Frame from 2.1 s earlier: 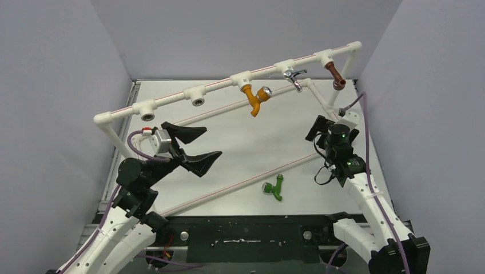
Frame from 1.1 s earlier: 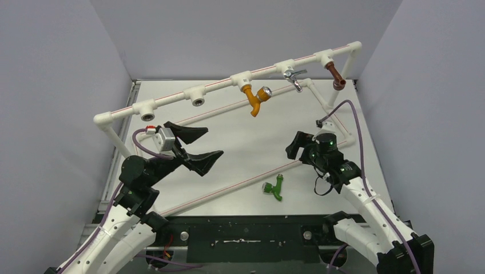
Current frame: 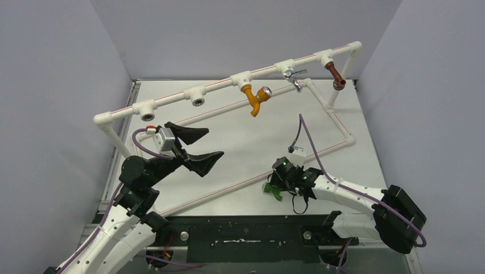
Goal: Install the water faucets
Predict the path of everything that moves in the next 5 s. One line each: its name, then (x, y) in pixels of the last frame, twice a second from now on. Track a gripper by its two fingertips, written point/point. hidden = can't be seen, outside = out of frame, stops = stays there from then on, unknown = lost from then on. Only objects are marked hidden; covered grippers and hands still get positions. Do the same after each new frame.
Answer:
green faucet: (274, 188) (275, 188) (274, 185) (264, 184) (246, 193) (235, 195) (230, 197) (227, 198) (226, 198) (226, 199) (230, 195)
robot's left gripper: (208, 128)/(223, 150) (208, 128)/(223, 150) (211, 128)/(225, 149) (211, 144)/(225, 159) (211, 162)/(224, 166) (212, 182)/(223, 181) (214, 188)/(221, 185) (215, 189)/(220, 188) (216, 190)/(219, 189) (217, 192)/(219, 191) (218, 187)/(220, 185)
robot's right gripper: (273, 179)/(284, 182) (276, 183)/(280, 184) (277, 180)/(282, 181) (261, 177)/(265, 175) (241, 194)/(242, 189) (226, 192)/(226, 186) (221, 194)/(221, 188) (220, 196)/(220, 190) (218, 195)/(218, 189) (220, 199)/(220, 183) (232, 195)/(233, 173)

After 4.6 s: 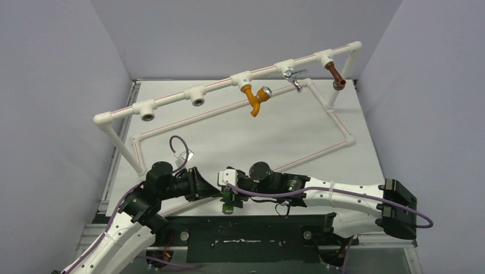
green faucet: (226, 199) (230, 194) (234, 190) (232, 190) (230, 191) (230, 191) (231, 190) (237, 178) (239, 167) (233, 173) (229, 180)
robot's left gripper: (217, 192)/(220, 191) (218, 186)/(220, 184) (223, 183)/(223, 181) (222, 183)/(221, 181) (222, 184)/(220, 182) (222, 185)/(220, 182) (224, 187)/(219, 181) (222, 184)/(220, 184) (217, 176)/(220, 183) stops
robot's right gripper: (220, 199)/(221, 182) (233, 195)/(234, 173) (245, 201)/(242, 181) (244, 192)/(241, 180) (239, 188)/(236, 181) (237, 184)/(236, 183) (238, 186)/(237, 183) (246, 181)/(247, 175) (246, 175)/(247, 170) (239, 182)/(239, 178) (236, 189)/(235, 186)

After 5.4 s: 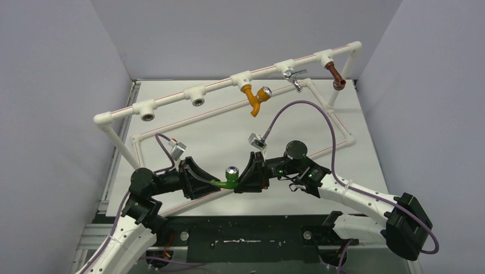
green faucet: (228, 182) (227, 184) (227, 183) (227, 181) (227, 180) (227, 179) (227, 179) (227, 179) (229, 177) (231, 169) (231, 156)
robot's left gripper: (220, 180)/(220, 186) (220, 182)/(219, 186) (219, 182)/(219, 186) (219, 180)/(219, 184) (219, 179)/(219, 183) (219, 179)/(219, 183) (219, 179)/(219, 182) (219, 178)/(219, 181) (219, 175)/(220, 182) (202, 153)/(211, 163) (167, 117)/(187, 123)
robot's right gripper: (234, 190)/(234, 186) (233, 192)/(232, 187) (232, 192)/(232, 181) (232, 187)/(233, 177) (232, 186)/(233, 177) (232, 186)/(233, 177) (232, 186)/(233, 179) (231, 185)/(232, 181) (232, 187)/(233, 183) (238, 175)/(239, 170) (235, 163)/(238, 158)

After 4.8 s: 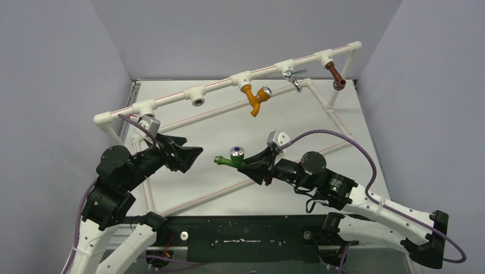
green faucet: (233, 160) (229, 150) (231, 131) (234, 113) (236, 100) (242, 101) (251, 106) (253, 113) (246, 127) (244, 128) (242, 130)
white pipe frame with fittings: (230, 123) (230, 123) (231, 120) (232, 118) (233, 117) (239, 118) (246, 121) (249, 123) stops
robot's left gripper: (186, 137)/(201, 146) (148, 95)/(172, 96) (133, 80)/(159, 77) (128, 80)/(152, 76) (132, 82)/(156, 79) (155, 83)/(170, 82) (168, 93)/(178, 93) (154, 96)/(174, 95) (135, 87)/(157, 82) (139, 87)/(159, 82) (138, 89)/(159, 84)
robot's right gripper: (238, 167)/(241, 162) (233, 159)/(237, 153) (239, 128)/(244, 124) (233, 117)/(238, 114) (238, 107)/(242, 104) (247, 107)/(252, 105) (256, 113)/(261, 111) (258, 115)/(262, 112) (249, 135)/(253, 131) (245, 143)/(248, 139) (244, 142)/(247, 137)

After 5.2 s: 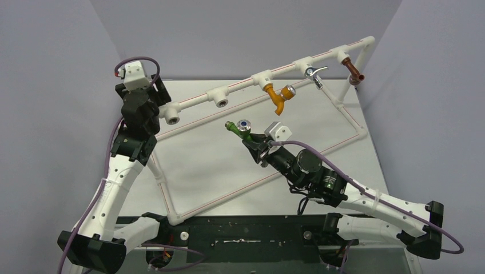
green faucet: (241, 130) (236, 128) (234, 123) (232, 118) (232, 116) stops
robot's right gripper: (244, 139)/(248, 135) (239, 135)/(244, 131) (236, 131)/(241, 127) (236, 124)/(241, 121) (234, 124)/(240, 121) (233, 125)/(239, 121) (229, 129)/(234, 125) (231, 128)/(236, 124) (233, 125)/(238, 121) stops

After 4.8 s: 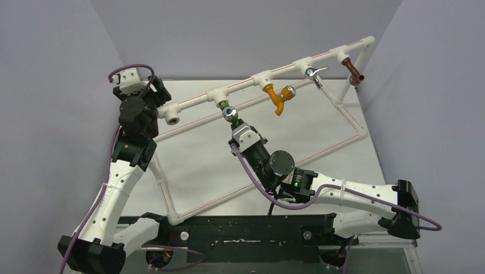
robot's right gripper: (234, 122)/(239, 119) (232, 122)/(237, 118) (230, 121)/(236, 118) (229, 120)/(234, 118) (229, 119)/(234, 118) (229, 119)/(234, 119) (229, 119)/(233, 120) (229, 118)/(232, 120) stops

